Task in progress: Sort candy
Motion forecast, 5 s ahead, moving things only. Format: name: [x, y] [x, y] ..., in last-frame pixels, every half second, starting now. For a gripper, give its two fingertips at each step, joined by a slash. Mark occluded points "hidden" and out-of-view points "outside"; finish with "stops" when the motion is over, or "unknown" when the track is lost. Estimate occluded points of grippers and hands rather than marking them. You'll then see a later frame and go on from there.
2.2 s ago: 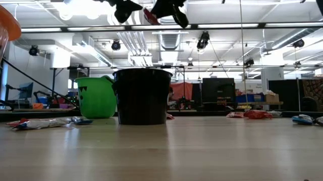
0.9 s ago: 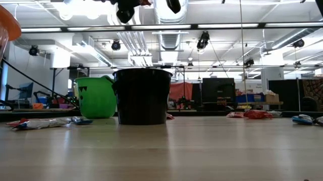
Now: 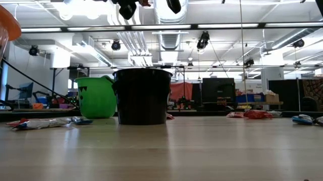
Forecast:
red candy packet: [144, 2] [143, 2] [133, 3] [123, 4] [116, 5] hidden hidden hidden hidden hidden hidden
robot's left gripper: outside outside outside [133, 4]/[133, 4] outside outside outside outside outside outside outside
robot's right gripper: outside outside outside/[142, 2] outside/[152, 10] [164, 25]/[172, 31] [174, 35]/[182, 40] [175, 36]/[182, 40] [176, 36]/[184, 41] [176, 36]/[184, 41] [177, 37]/[185, 41] [178, 38]/[186, 42]

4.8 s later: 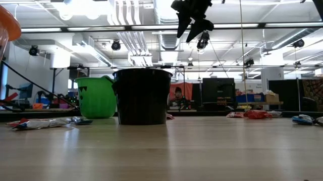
robot's left gripper: outside outside outside outside outside outside outside outside [101, 12]/[101, 12] [104, 15]/[104, 15] [104, 15]/[104, 15]
robot's right gripper: [178, 38]/[186, 42] [178, 38]/[186, 42] [180, 40]/[189, 44] [181, 40]/[189, 44] [181, 40]/[189, 44] [188, 43]/[196, 47] [195, 46]/[204, 48] [209, 58]/[217, 58] [223, 68]/[234, 68] [245, 79]/[259, 76] [251, 76]/[267, 74]

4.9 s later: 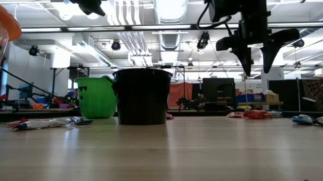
blue and white candy packet: [303, 120] [303, 120] [303, 120] [303, 120] [303, 120] [296, 120] [285, 115] [260, 97] [222, 53] [192, 12] hidden
robot's left gripper: [104, 15]/[104, 15] [100, 11]/[100, 11] [99, 10]/[99, 10] [97, 12]/[97, 12] [97, 12]/[97, 12] [97, 12]/[97, 12] [97, 12]/[97, 12] [98, 12]/[98, 12] [104, 7]/[103, 5] outside outside
robot's right gripper: [250, 76]/[266, 73] [278, 89]/[299, 84] [286, 102]/[311, 99] [295, 117]/[322, 114] [294, 126]/[321, 126] [298, 128]/[311, 129] [299, 126]/[300, 126] [257, 103]/[257, 103] [212, 58]/[212, 58] [188, 14]/[188, 15] outside

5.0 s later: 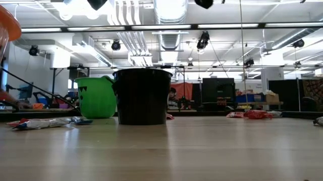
blue and white candy packet: hidden hidden hidden hidden hidden hidden hidden hidden [122, 10] [115, 31] [108, 53]
robot's left gripper: outside outside outside outside outside outside outside outside [120, 1]/[120, 1] [111, 31]/[111, 31] [102, 56]/[102, 56]
robot's right gripper: outside outside outside outside outside outside outside outside outside/[177, 8] [174, 9]/[182, 14] [182, 24]/[190, 26]

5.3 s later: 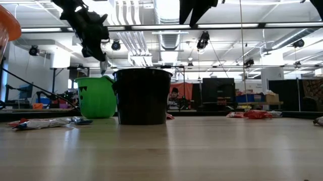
robot's left gripper: [104, 61]/[104, 61] [99, 59]/[100, 56] [103, 52]/[103, 48] [107, 40]/[107, 40] [112, 31]/[112, 31] [117, 27]/[117, 27] stops
robot's right gripper: [182, 25]/[191, 27] [182, 25]/[191, 27] [186, 29]/[196, 30] [186, 60]/[198, 59] [174, 68]/[186, 70] [169, 88]/[180, 90] [163, 99]/[174, 102] [161, 101]/[174, 105] [159, 112]/[172, 115] [160, 117]/[171, 119] [167, 117]/[167, 117]

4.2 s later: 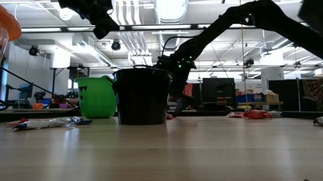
blue candy packet: hidden hidden [168, 114] [168, 102] [168, 82] [164, 52] [150, 35] [146, 21] [140, 12] [136, 13] [135, 13]
robot's left gripper: [119, 28]/[119, 28] [119, 28]/[119, 28] [119, 28]/[119, 28] [119, 29]/[119, 29] [119, 29]/[119, 29] [122, 26]/[122, 26] [126, 24]/[126, 24] [129, 24]/[128, 20] [130, 17]/[128, 9] [137, 15]/[135, 7] [137, 16]/[134, 8]
robot's right gripper: [159, 116]/[172, 120] [164, 117]/[170, 119] [169, 116]/[169, 116] [170, 113]/[170, 113] [167, 83]/[167, 83] [165, 52]/[165, 52] [152, 35]/[152, 35] [148, 22]/[148, 22] [141, 13]/[141, 13] [137, 16]/[137, 16] [136, 12]/[136, 12]

